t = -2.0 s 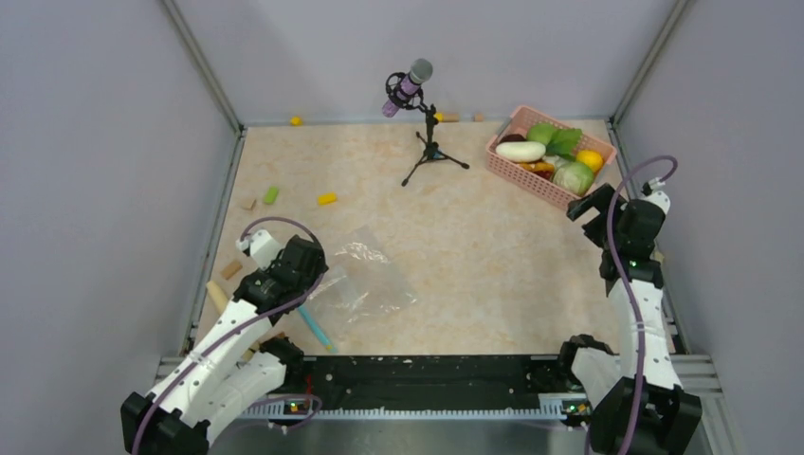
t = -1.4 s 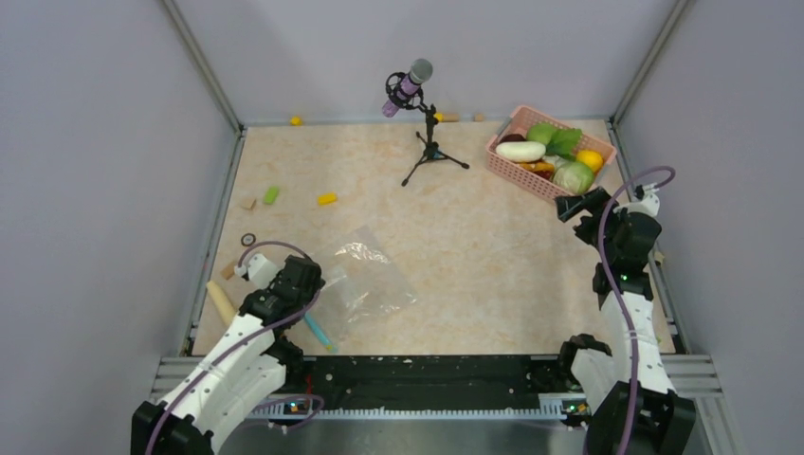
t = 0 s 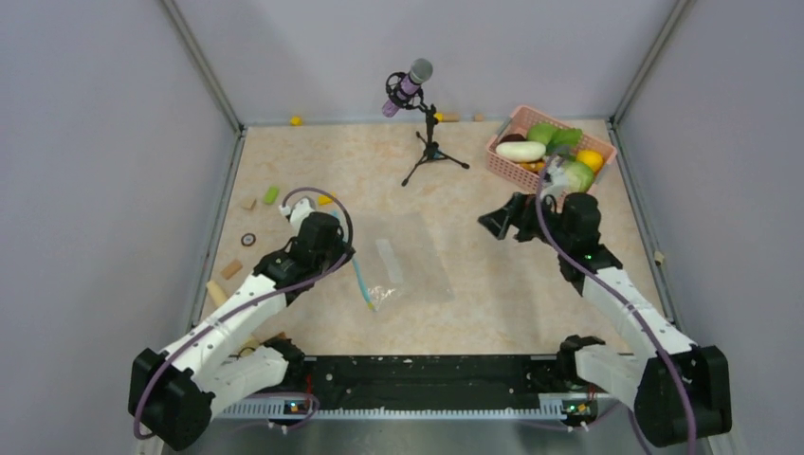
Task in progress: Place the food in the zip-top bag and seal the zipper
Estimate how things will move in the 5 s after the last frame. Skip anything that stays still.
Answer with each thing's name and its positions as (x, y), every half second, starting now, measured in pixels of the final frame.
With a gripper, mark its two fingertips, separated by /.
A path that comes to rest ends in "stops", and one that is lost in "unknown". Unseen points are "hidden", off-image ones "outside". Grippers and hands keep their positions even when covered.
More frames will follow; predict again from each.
clear zip-top bag with blue zipper: (397, 260) (419, 239) (422, 235) (414, 236) (407, 236) stops
robot's left gripper: (351, 248)/(351, 248) (376, 227)/(376, 227) (384, 230)/(384, 230) (389, 228)/(389, 228) (351, 232)/(383, 217) (352, 226)/(380, 217) (374, 215)/(391, 211) (383, 215)/(395, 212) (387, 218)/(397, 215) (391, 220)/(399, 218) (399, 219)/(399, 219)
robot's right gripper: (480, 218)/(504, 216) (405, 259)/(420, 240) (395, 259)/(412, 242) (404, 247)/(405, 246) (411, 234)/(411, 234) (406, 238)/(406, 237) (410, 236)/(410, 236) (410, 237)/(410, 236) (408, 240)/(408, 239) stops

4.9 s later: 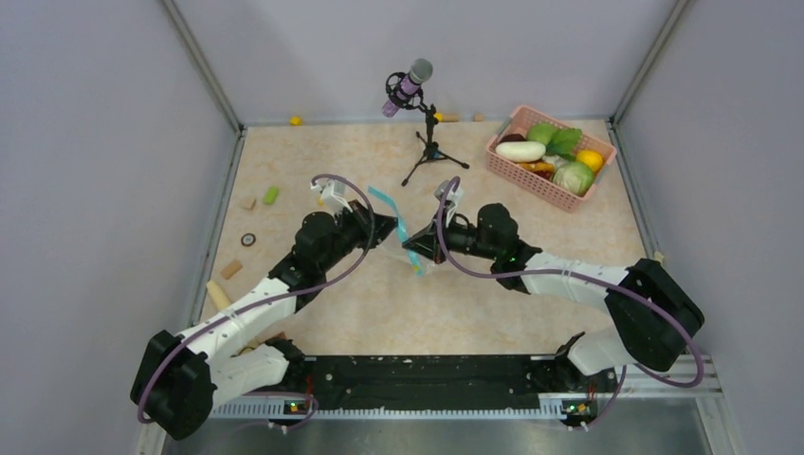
clear zip-top bag with blue zipper: (401, 235) (410, 233) (408, 223) (406, 220) (405, 217) (398, 229) (389, 246) (388, 244) (391, 234) (380, 234) (370, 237)
robot's left gripper: (398, 220)/(398, 220) (396, 215)/(396, 215) (356, 173)/(356, 173) (400, 196)/(400, 196) (407, 197)/(407, 197) (393, 198)/(393, 198) (345, 210)/(345, 210) (355, 223)/(374, 223) (360, 222)/(360, 222) (363, 216)/(363, 216) (367, 223)/(367, 223)
robot's right gripper: (402, 243)/(403, 243) (402, 239)/(421, 219) (417, 207)/(446, 190) (414, 197)/(445, 192) (412, 199)/(442, 198) (422, 205)/(424, 205) (430, 223)/(430, 223) (412, 229)/(412, 229) (419, 225)/(419, 224) (440, 202)/(467, 191) (518, 168)/(550, 170)

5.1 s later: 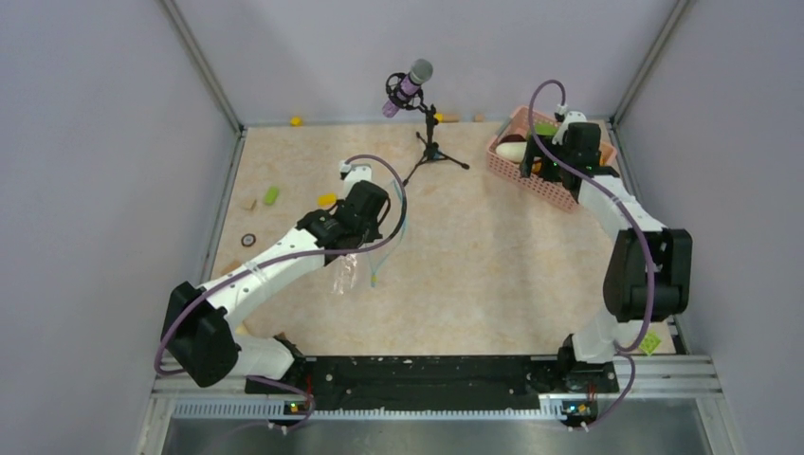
clear zip-top bag with blue zipper: (369, 239) (368, 246) (366, 249) (371, 242) (385, 227) (392, 222) stops
pink plastic basket: (550, 157) (550, 157) (556, 169) (548, 203) (545, 215) stops
orange-brown toy food piece: (536, 167) (536, 167) (531, 175) hidden hidden hidden hidden (525, 187) (516, 186) (478, 194) (444, 204)
white radish with green leaves: (533, 150) (533, 150) (535, 157) (531, 182) (529, 190) (526, 189) (527, 188) (532, 187) (529, 191) (526, 195) (526, 197)
round green vegetable: (544, 136) (544, 136) (553, 147) (558, 186) (560, 200) (560, 200) (560, 200) hidden hidden hidden (560, 200)
yellow lemon: (589, 161) (589, 161) (597, 181) hidden hidden hidden (565, 249) (565, 249) (565, 249) hidden hidden
dark red round fruit: (513, 142) (513, 142) (520, 146) hidden hidden hidden hidden hidden (535, 182) stops
robot's left gripper: (367, 227)/(367, 227) (371, 236)/(371, 236) (371, 238)/(371, 238) (375, 236)/(375, 236) (395, 209)/(395, 209) (402, 210)/(402, 210) (406, 208)/(406, 208) stops
robot's right gripper: (520, 167)/(553, 169) (531, 183)/(564, 182) (521, 196)/(549, 198) (481, 238)/(509, 240) (504, 220)/(530, 222) (512, 215)/(532, 214) (510, 211)/(524, 209) (522, 207)/(525, 206) (519, 201)/(522, 200) (458, 211)/(459, 210) (452, 213)/(454, 213)

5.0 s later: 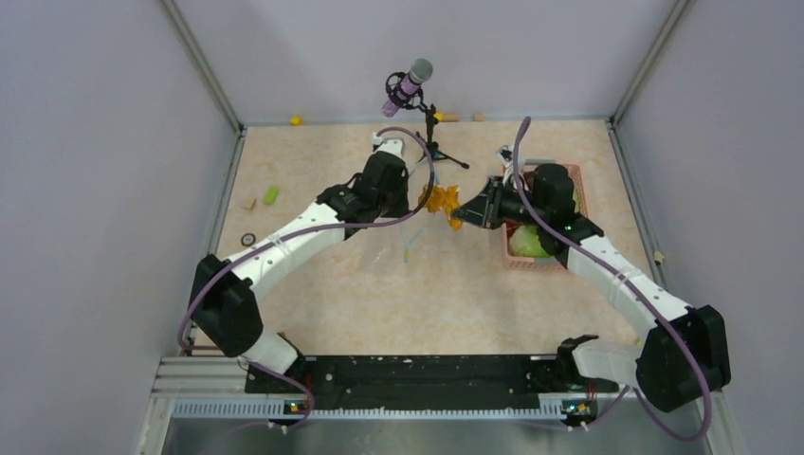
clear zip-top bag with blue zipper: (396, 221) (397, 232) (397, 235) (403, 238) (401, 234) (400, 227) (406, 224) (402, 223) (402, 227) stops
orange-brown toy food piece: (443, 204) (436, 202) (432, 214) (428, 188) (426, 191) (413, 215) (391, 252) (382, 256) (377, 261) stops
robot's right gripper: (452, 213)/(454, 213) (447, 210)/(448, 210) (441, 219)/(442, 220) (431, 192)/(432, 194) (435, 202)/(439, 204) (421, 207)/(426, 207) (414, 198)/(434, 195) (481, 178)/(513, 181) (519, 196)/(549, 206) (513, 186)/(538, 189) (507, 187)/(524, 189)

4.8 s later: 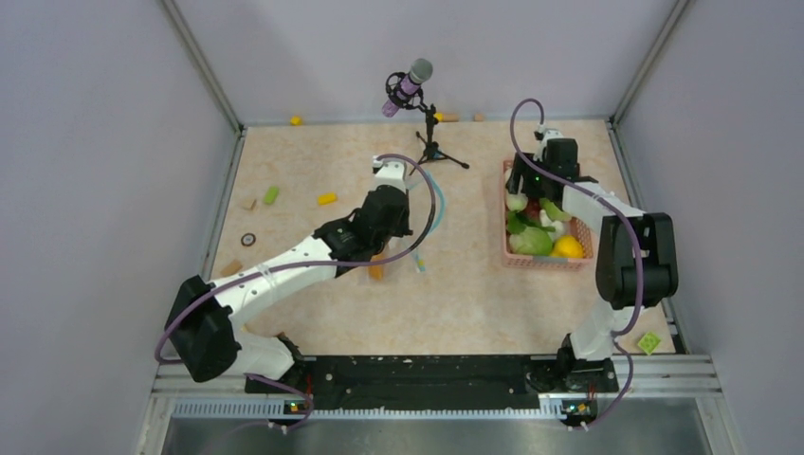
clear zip-top bag with blue zipper: (403, 230) (403, 231) (406, 230) (411, 230) (417, 230) (430, 232) stops
orange-brown toy food piece: (377, 263) (374, 264) (379, 262) (389, 259) (400, 256) (414, 261) (402, 266) (416, 252) (415, 254) (411, 258) (411, 261)
white radish with green leaves: (516, 202) (515, 202) (535, 195) (508, 184) (462, 171) (449, 174) (444, 195) (443, 200) (448, 202) (438, 220) (429, 235)
robot's left gripper: (406, 213)/(406, 213) (407, 215)/(407, 215) (408, 214)/(408, 214) (417, 208)/(417, 208) (425, 211)/(425, 211) (435, 211)/(435, 211) stops
robot's right gripper: (508, 186)/(530, 188) (508, 188)/(521, 191) (535, 178)/(550, 182) (502, 156)/(512, 155) (462, 155)/(468, 146) (445, 156)/(451, 148) (441, 185)/(447, 176) (443, 192)/(449, 181) (447, 195)/(455, 183) (444, 195)/(454, 181) (440, 199)/(455, 180)

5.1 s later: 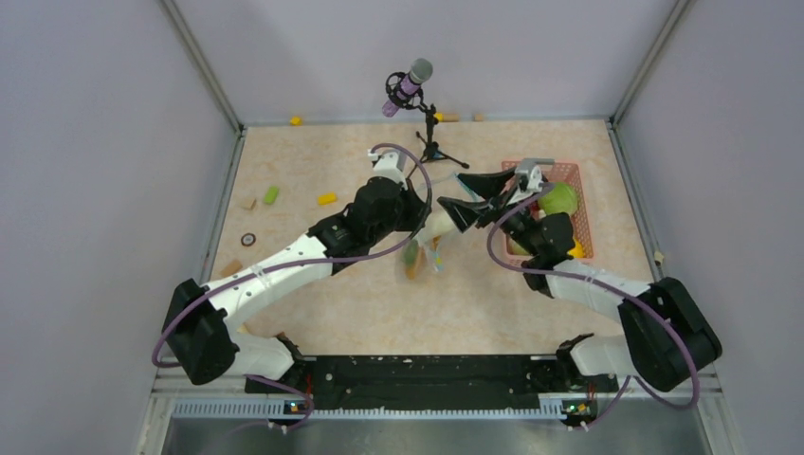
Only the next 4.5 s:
clear zip-top bag with blue zipper: (432, 230) (408, 229) (395, 232) (395, 237) (398, 237) (399, 238) (403, 238) stops
orange-brown toy food piece: (417, 259) (395, 264) (381, 268) (373, 270) (374, 268) stops
white radish with green leaves: (430, 234) (401, 235) (387, 239) (383, 244) (387, 244) (389, 244) (394, 243) (399, 243) (394, 244) (392, 247)
pale green cabbage: (531, 241) (531, 241) (531, 241) (531, 241) (529, 239) (540, 223) (517, 206) (462, 219) (433, 226) (437, 233)
robot's left gripper: (429, 208)/(429, 208) (402, 206)/(402, 206) (389, 208)/(389, 208) (394, 214)/(394, 214) (398, 215)/(398, 215) (399, 216)/(399, 216) (403, 216)/(403, 216) (411, 217)/(411, 217) (411, 223)/(411, 223) (413, 226)/(413, 226)
robot's right gripper: (439, 196)/(458, 174) (467, 171)/(499, 170) (511, 202)/(541, 215) (524, 211)/(556, 223) (521, 231)/(548, 241) (545, 221)/(547, 221) (532, 202)/(535, 202) (460, 222)/(462, 219) (435, 217)/(438, 215) (446, 230)/(449, 228)

